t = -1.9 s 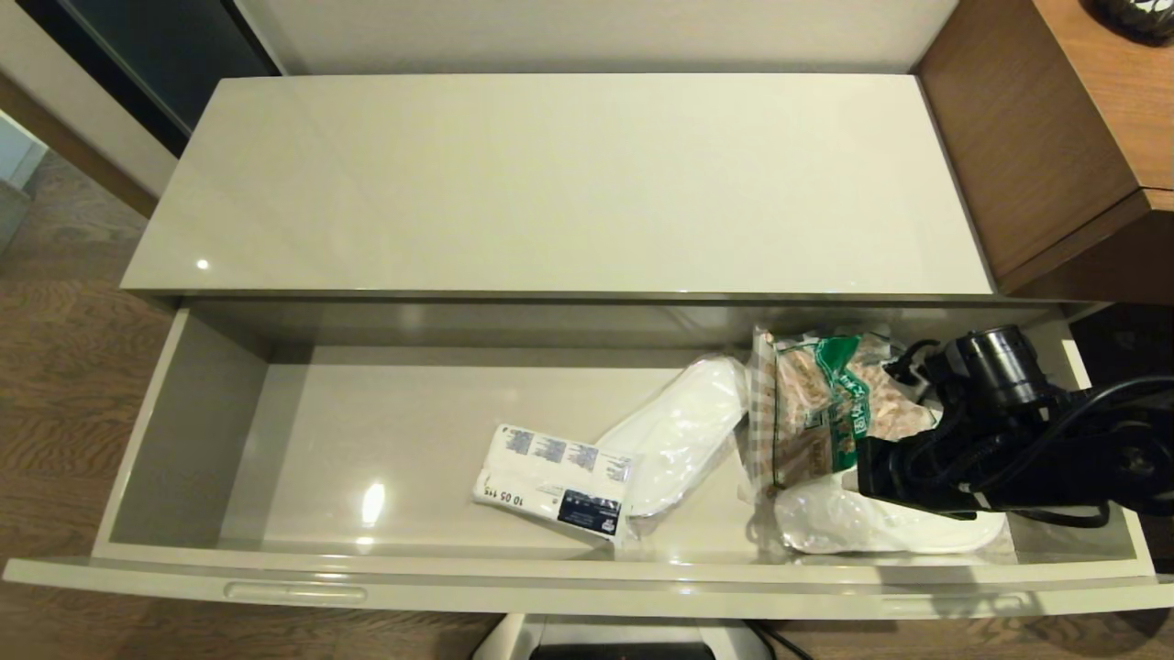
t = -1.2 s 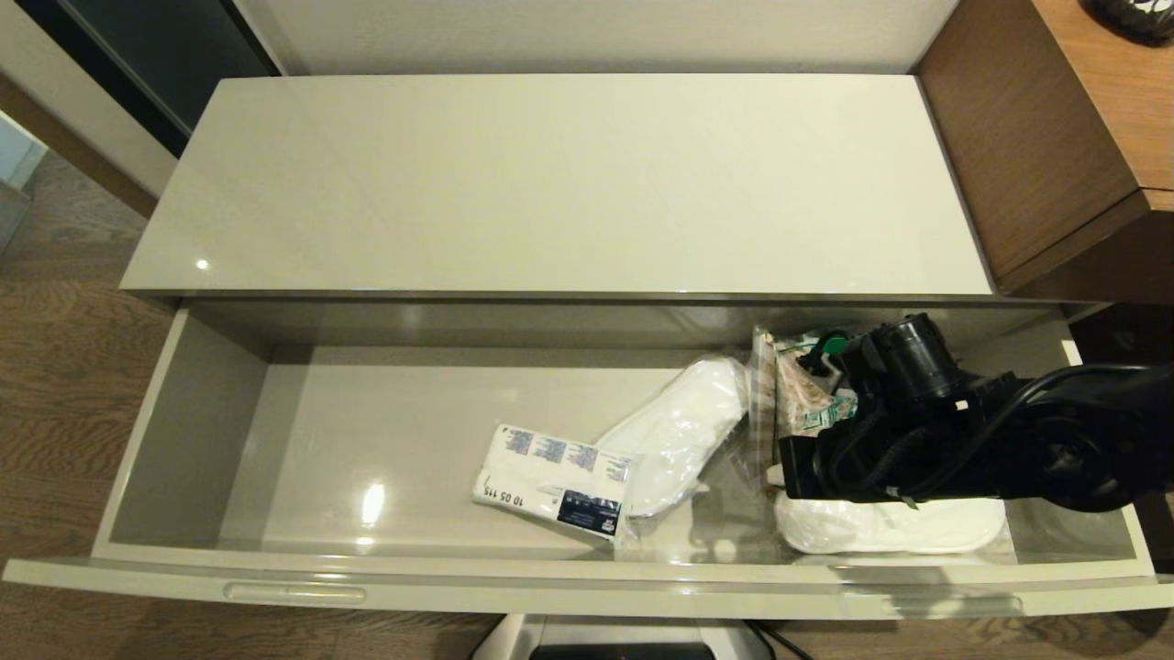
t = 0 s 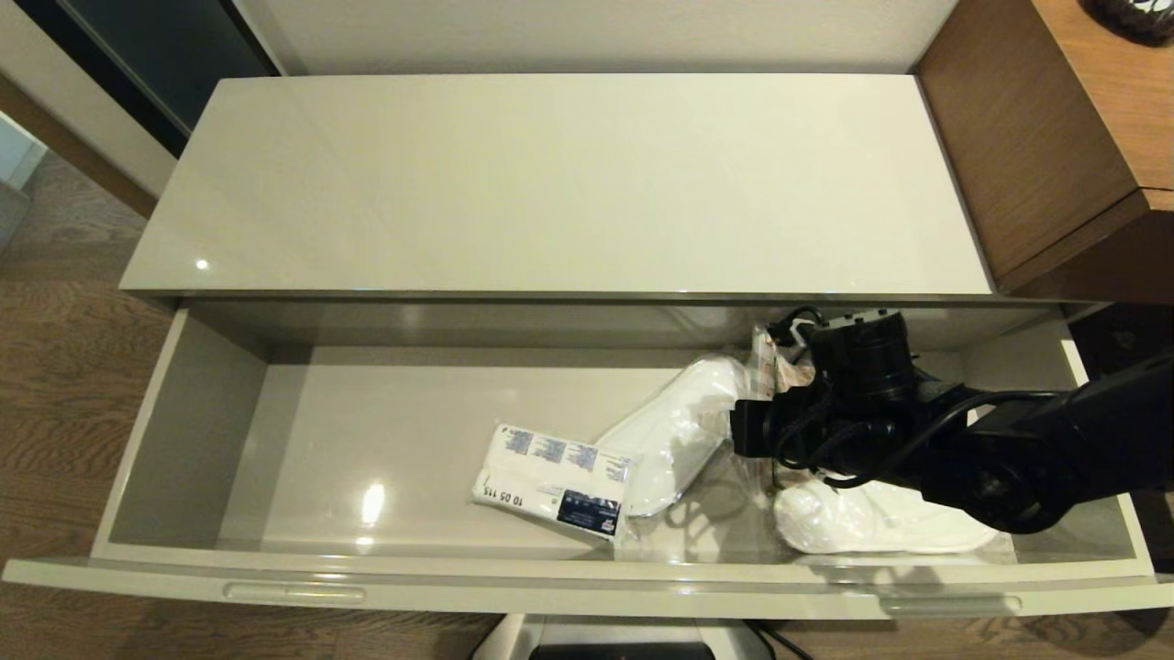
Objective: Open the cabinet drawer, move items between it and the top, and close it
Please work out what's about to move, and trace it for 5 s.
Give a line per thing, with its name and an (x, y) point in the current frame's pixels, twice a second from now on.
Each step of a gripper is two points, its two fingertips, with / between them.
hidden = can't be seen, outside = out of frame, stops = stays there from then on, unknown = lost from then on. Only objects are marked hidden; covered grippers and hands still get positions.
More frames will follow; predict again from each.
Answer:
robot's right gripper: (693, 433)/(746, 431) (699, 426)/(759, 426) (705, 417)/(766, 424) (709, 405)/(769, 420) (709, 402)/(768, 423) (707, 407)/(766, 427) (678, 435)/(744, 448) (644, 450)/(718, 454) (633, 445)/(710, 448) (639, 414)/(710, 423) (648, 404)/(717, 415)

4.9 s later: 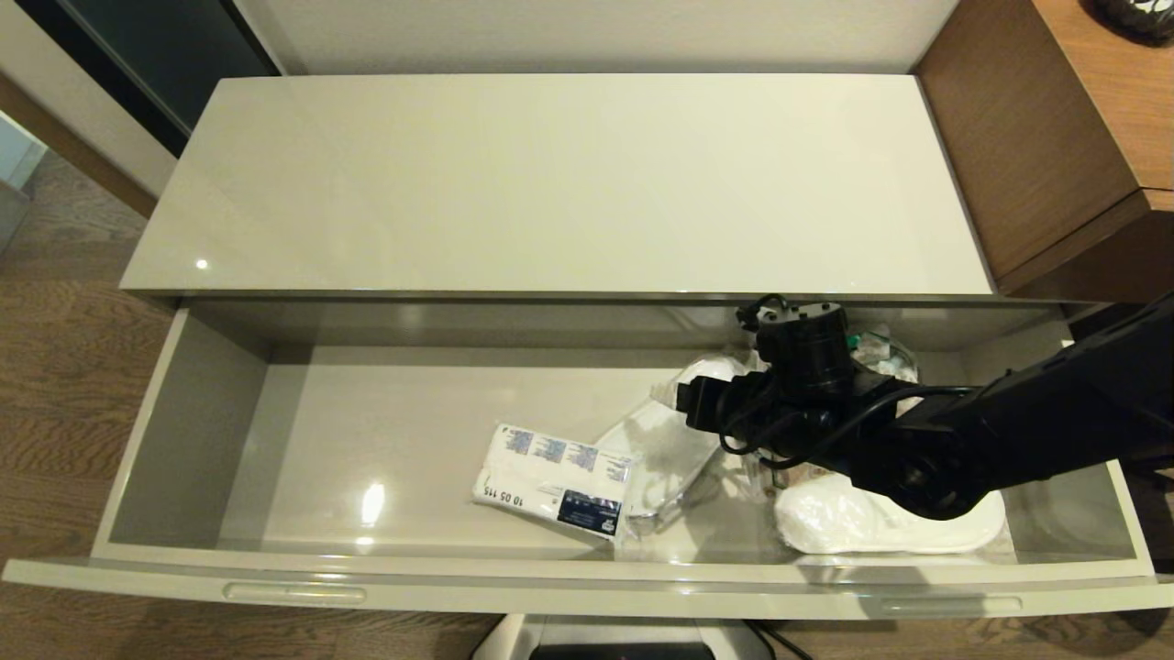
robot's right gripper: (647, 404)/(717, 415) (661, 397)/(729, 410) (675, 395)/(742, 410) (677, 406)/(744, 420) (654, 436)/(724, 445) (645, 446)/(715, 453) (644, 443)/(715, 450) (646, 438)/(716, 446) (656, 427)/(725, 437) (677, 427)/(707, 432) (694, 427)/(696, 427)

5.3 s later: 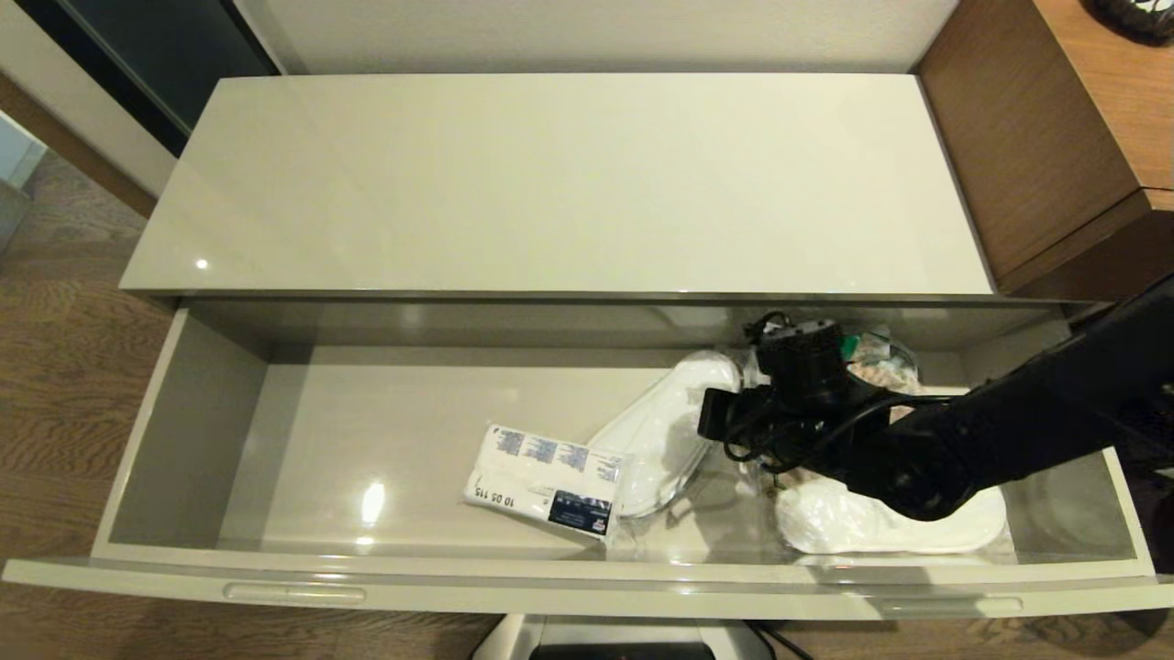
robot's right gripper: (699, 421)/(701, 421) (731, 389)/(733, 389) (744, 386)/(746, 386) (657, 435)/(699, 438) (626, 446)/(687, 458) (622, 434)/(690, 454) (642, 404)/(709, 437) (660, 381)/(725, 418) stops

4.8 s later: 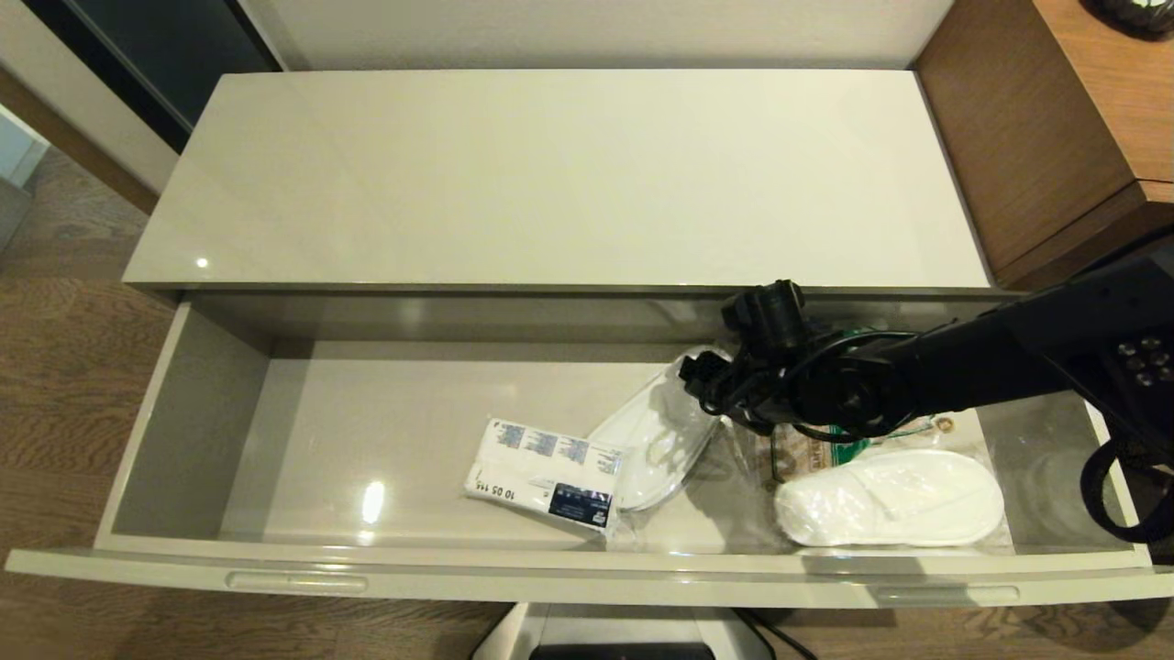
robot's right gripper: (663, 384)/(728, 419) (659, 389)/(728, 422) (654, 408)/(722, 438) (653, 413)/(721, 443) (653, 418)/(722, 446) (668, 425)/(707, 440) (687, 432)/(689, 432) (687, 431)/(689, 432) (686, 433)/(688, 434) (690, 423)/(692, 424) (708, 380)/(710, 381)

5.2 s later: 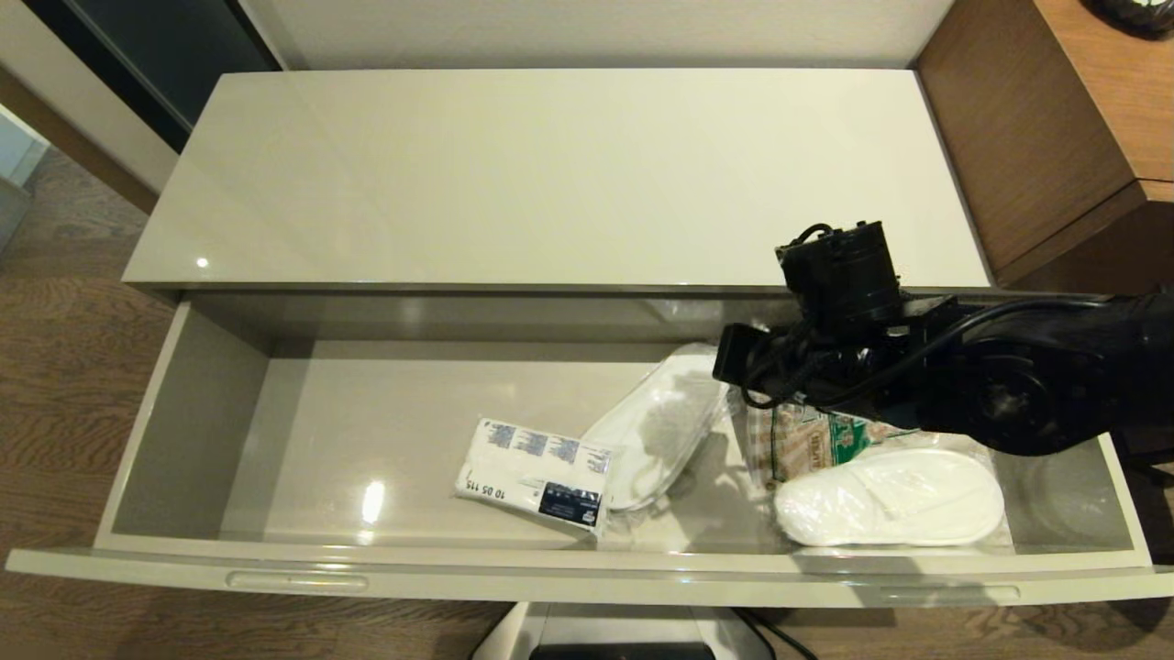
robot's right gripper: (718, 371)/(720, 372) (710, 379)/(727, 383) (663, 412)/(716, 425) (646, 439)/(709, 457) (642, 452)/(710, 470) (642, 461)/(711, 478) (642, 465)/(712, 482) (643, 468)/(713, 484) (644, 472)/(714, 488) (640, 476)/(711, 491) (633, 475)/(704, 490)

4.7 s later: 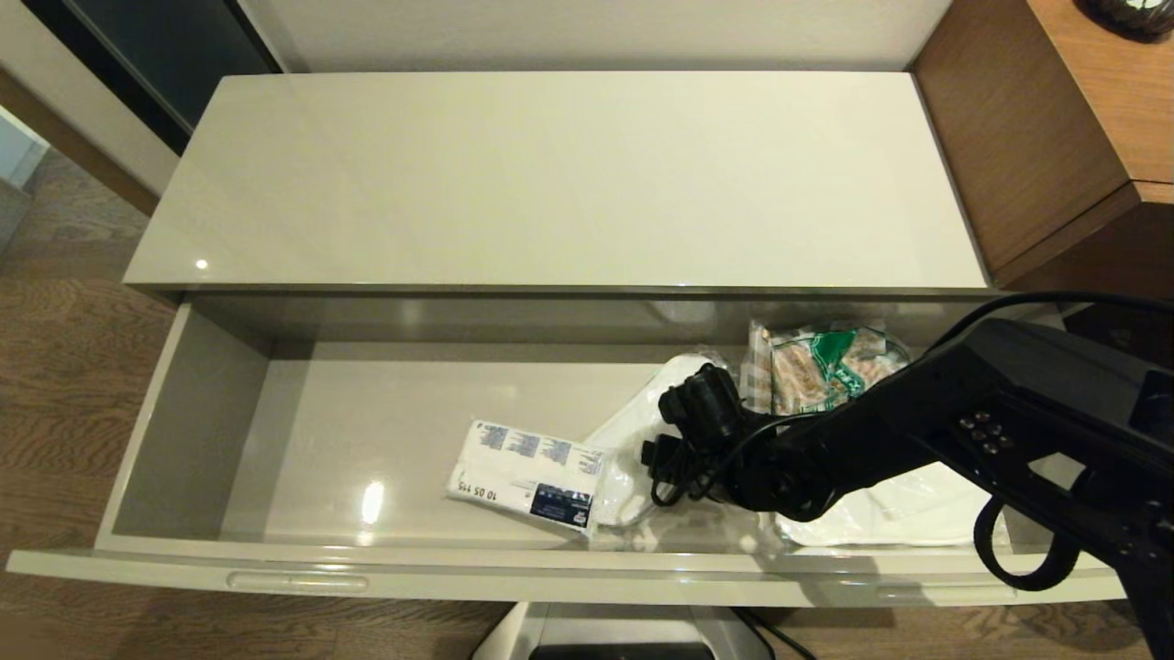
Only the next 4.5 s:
robot's right gripper: (638, 476)/(709, 491) (633, 475)/(702, 490) (651, 475)/(683, 482) (666, 473)/(668, 473) (668, 461)/(670, 462) (688, 415)/(690, 416) (714, 382)/(716, 383) (701, 446)/(727, 448) (614, 434)/(672, 446) (590, 457)/(660, 469)

